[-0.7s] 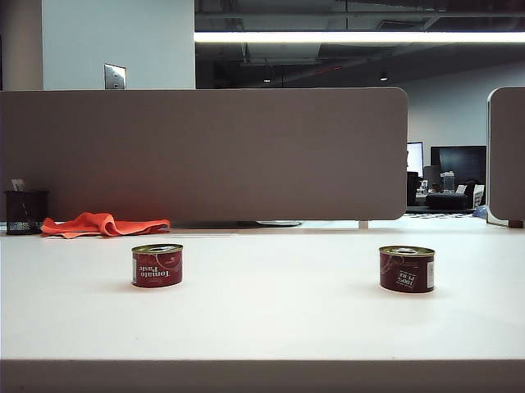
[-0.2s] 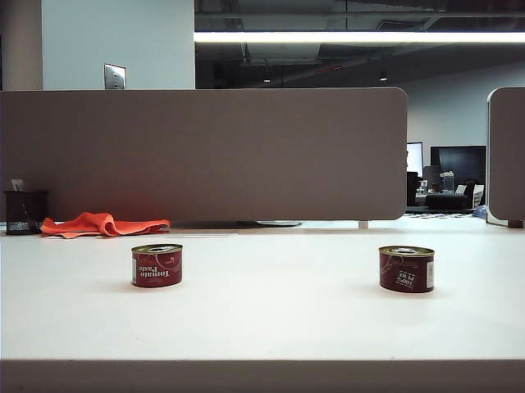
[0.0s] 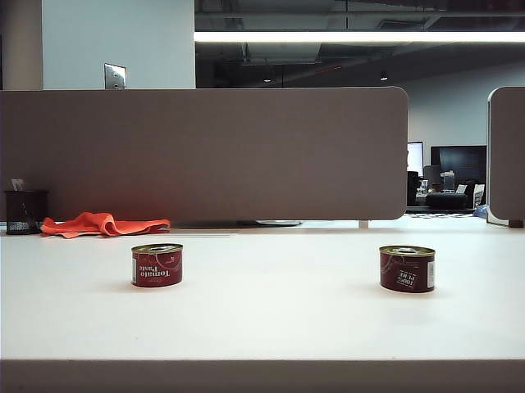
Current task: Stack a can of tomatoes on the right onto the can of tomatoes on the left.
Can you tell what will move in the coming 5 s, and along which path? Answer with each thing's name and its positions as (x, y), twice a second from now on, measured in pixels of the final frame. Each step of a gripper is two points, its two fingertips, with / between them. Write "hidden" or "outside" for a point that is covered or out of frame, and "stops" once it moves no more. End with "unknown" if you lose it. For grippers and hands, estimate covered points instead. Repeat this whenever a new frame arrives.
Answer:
dark red tomato paste can: (407, 269) (407, 269) (407, 269) (407, 269) (407, 269) (407, 269) (407, 269) (407, 269) (410, 268) (345, 203) (226, 160)
robot's left gripper: outside outside outside outside (72, 11)/(72, 11) (84, 5)/(84, 5) (82, 9)/(82, 9) (82, 9)/(82, 9) (82, 9)/(82, 9) (67, 18)/(67, 18) (66, 19)/(66, 19)
robot's right gripper: outside outside outside outside (413, 112)/(435, 114) (377, 163)/(434, 170) (378, 235)/(439, 240) (381, 251)/(443, 254) (386, 265)/(434, 267) (363, 230)/(403, 234) (180, 137)/(220, 144)

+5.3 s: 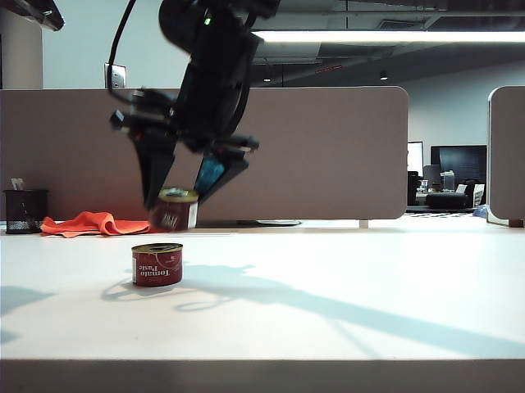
dark red tomato paste can: (174, 209) (156, 233) stops
robot's left gripper: (63, 25)/(63, 25) (62, 27)/(62, 27) (61, 15)/(61, 15) outside outside outside outside outside outside outside outside
robot's right gripper: (148, 203)/(191, 203) (128, 216)/(177, 216) (183, 88)/(208, 94) outside outside outside outside outside outside outside outside

